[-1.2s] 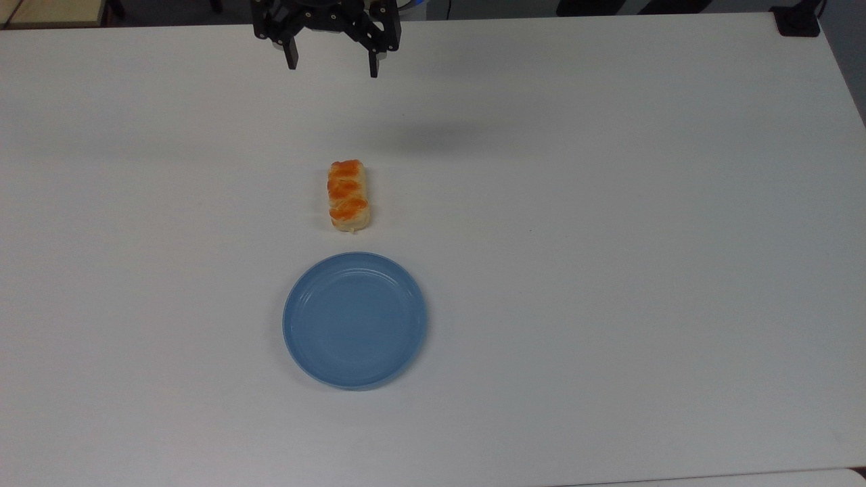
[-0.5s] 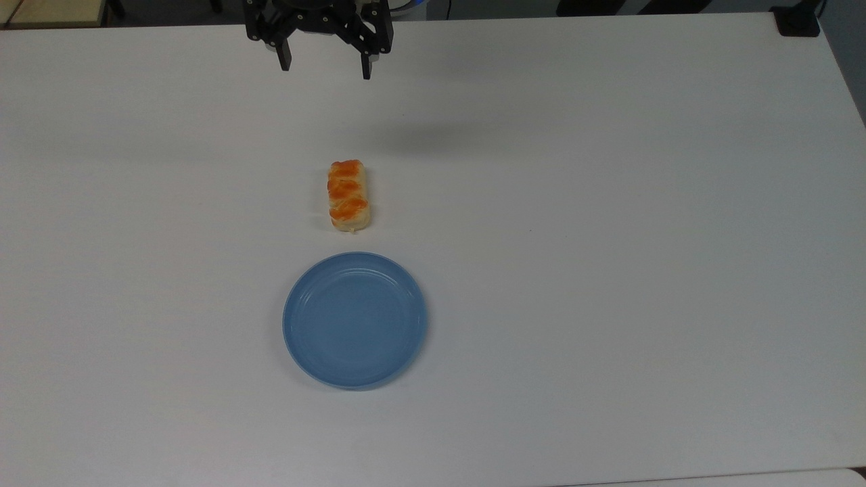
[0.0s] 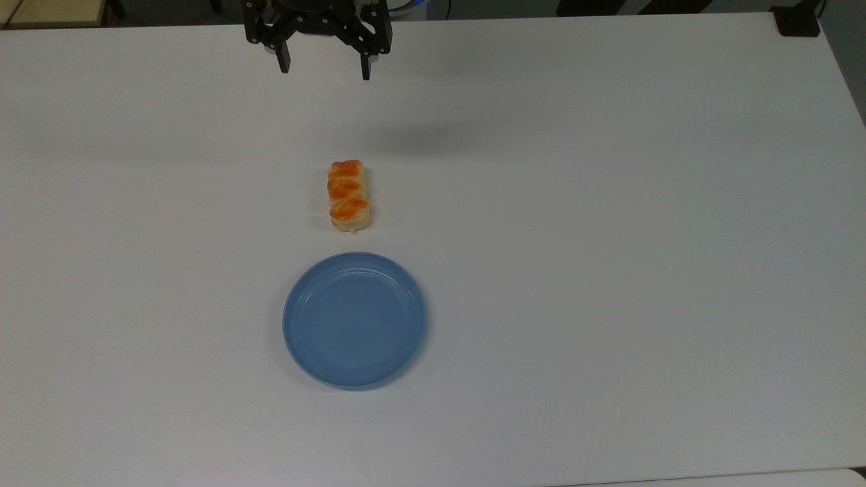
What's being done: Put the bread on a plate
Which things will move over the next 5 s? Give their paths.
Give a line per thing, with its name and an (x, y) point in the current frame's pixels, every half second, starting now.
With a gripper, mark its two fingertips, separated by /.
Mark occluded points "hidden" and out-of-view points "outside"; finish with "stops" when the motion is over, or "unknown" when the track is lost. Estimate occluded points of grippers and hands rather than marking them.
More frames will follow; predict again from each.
golden bread roll: (349, 196) (349, 196) (349, 196) (349, 196) (349, 196) (350, 197) (344, 199) (336, 212) (336, 258) (341, 297) (350, 308)
gripper: (290, 71)/(362, 76) (299, 107)/(366, 110) (315, 164)/(374, 165) (324, 182)/(380, 182) (326, 196)/(381, 196) (336, 202)/(369, 201) (337, 204)/(364, 203) (323, 209)/(353, 209) (322, 261)/(353, 261) (327, 297)/(359, 298) (334, 303)/(370, 305)

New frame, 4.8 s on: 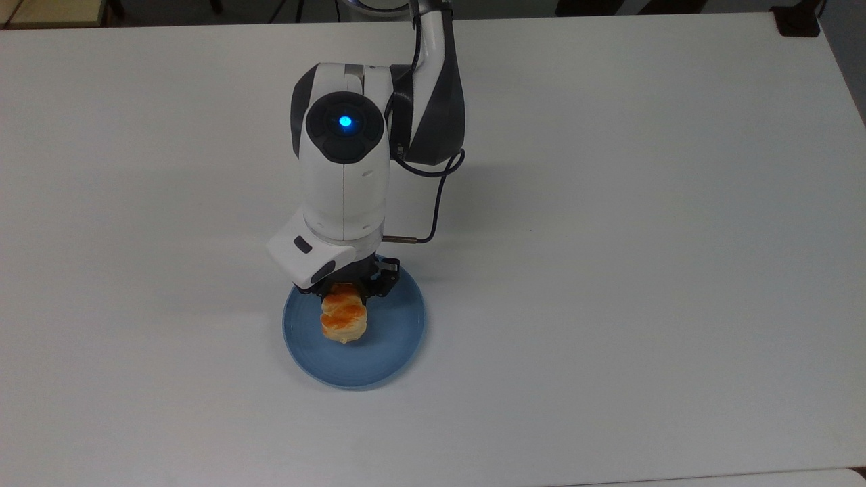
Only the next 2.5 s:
gripper: (328, 302)/(361, 303) (330, 301)/(384, 305) (318, 288)/(381, 295) (295, 182)/(366, 192) (277, 66)/(350, 78) (290, 50)/(361, 59)

